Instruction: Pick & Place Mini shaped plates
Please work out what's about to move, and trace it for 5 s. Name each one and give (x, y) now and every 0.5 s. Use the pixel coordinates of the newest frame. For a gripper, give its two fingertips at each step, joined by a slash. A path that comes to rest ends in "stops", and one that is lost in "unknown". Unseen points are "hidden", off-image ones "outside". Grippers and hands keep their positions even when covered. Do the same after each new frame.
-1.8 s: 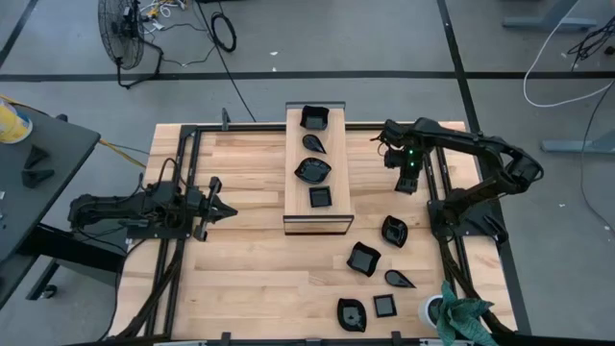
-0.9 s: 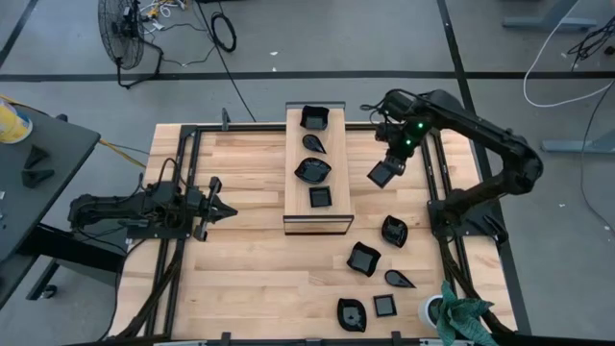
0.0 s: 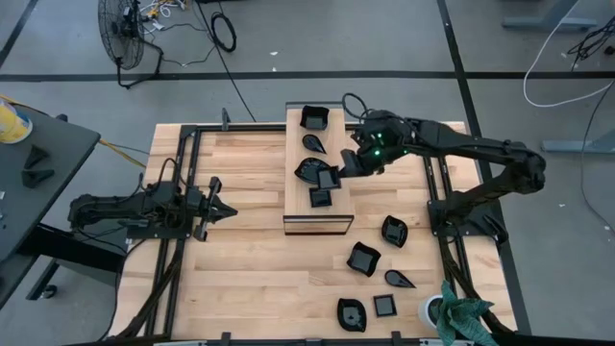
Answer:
black square mini plate: (329, 179) (321, 193) stops
robot's right gripper: (339, 175)/(339, 175) (331, 190)/(331, 190) (330, 194)/(330, 194) (330, 193)/(330, 193) (327, 194)/(327, 194) (326, 193)/(329, 194) (328, 189)/(332, 191) (352, 195)/(356, 192) (381, 195)/(386, 190) (394, 211)/(399, 205) (392, 223)/(397, 217)

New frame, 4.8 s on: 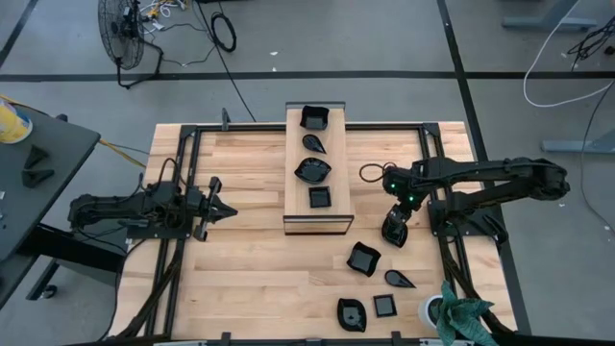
black leaf-shaped mini plate: (394, 231) (394, 231) (394, 231) (394, 231) (391, 232) (385, 231) (381, 222) (376, 200) (351, 173) (328, 164) (314, 165)
robot's right gripper: (397, 218)/(402, 213) (395, 220)/(399, 214) (393, 221)/(397, 215) (393, 223)/(397, 218) (395, 221)/(395, 221) (394, 223)/(394, 223) (390, 215)/(390, 215) (390, 192)/(390, 192) (362, 164)/(362, 164) (342, 161)/(342, 161) (327, 167)/(327, 167)

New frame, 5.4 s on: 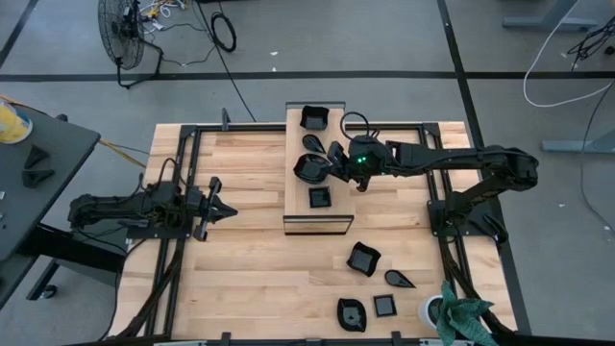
robot's right gripper: (326, 169)/(326, 169) (326, 168)/(326, 168) (326, 168)/(327, 168) (326, 162)/(332, 167) (348, 163)/(353, 160) (370, 187)/(373, 180) (380, 224)/(383, 216) (372, 257)/(374, 245) (367, 257)/(369, 242) (366, 255)/(369, 245) (367, 252)/(368, 249)

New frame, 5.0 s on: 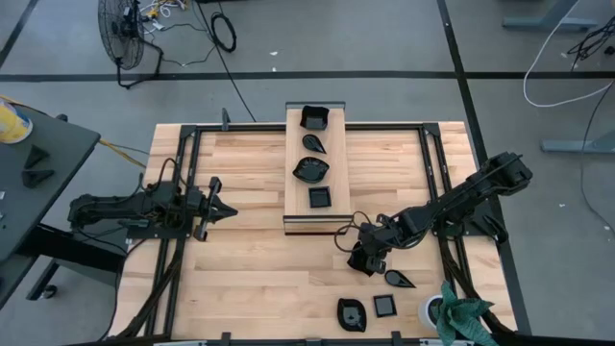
black wavy square dish: (363, 259) (354, 243) (345, 227) (335, 193) (328, 140) (318, 115) (309, 103) (310, 104) (313, 109) (313, 113) (313, 116)
robot's right gripper: (367, 252)/(368, 249) (368, 251)/(368, 251) (364, 244)/(364, 244) (341, 190)/(341, 190) (335, 138)/(335, 138) (324, 123)/(324, 123) (315, 106)/(315, 106) (319, 115)/(319, 115) (323, 115)/(323, 115) stops

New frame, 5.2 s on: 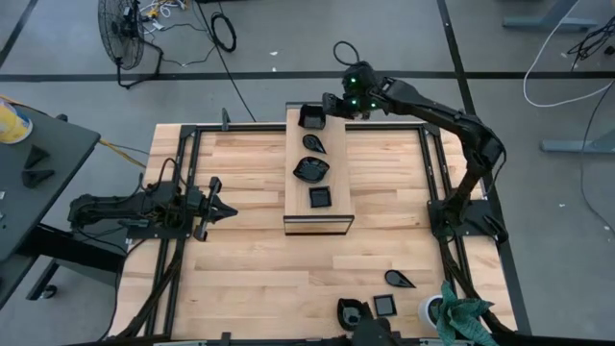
robot's right gripper: (324, 112)/(330, 114) (342, 148)/(349, 143) (375, 189)/(377, 181) (400, 225)/(402, 216) (406, 252)/(410, 243) (400, 271)/(405, 260) (402, 282)/(408, 267) (401, 279)/(408, 268) (405, 278)/(408, 272) (404, 276)/(404, 276) (404, 277)/(404, 277)

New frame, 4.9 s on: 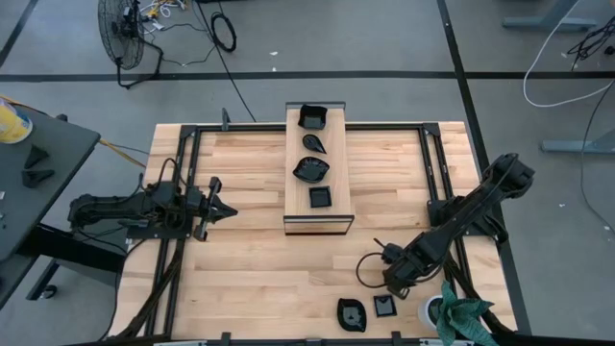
black teardrop mini plate: (400, 279) (390, 259) (357, 205) (339, 160) (319, 143) (315, 141) stops
robot's right gripper: (404, 279)/(404, 279) (397, 260)/(397, 260) (363, 204)/(363, 204) (348, 160)/(348, 160) (327, 144)/(327, 144) (320, 138)/(320, 138) (321, 139)/(321, 139) (320, 142)/(320, 142) stops

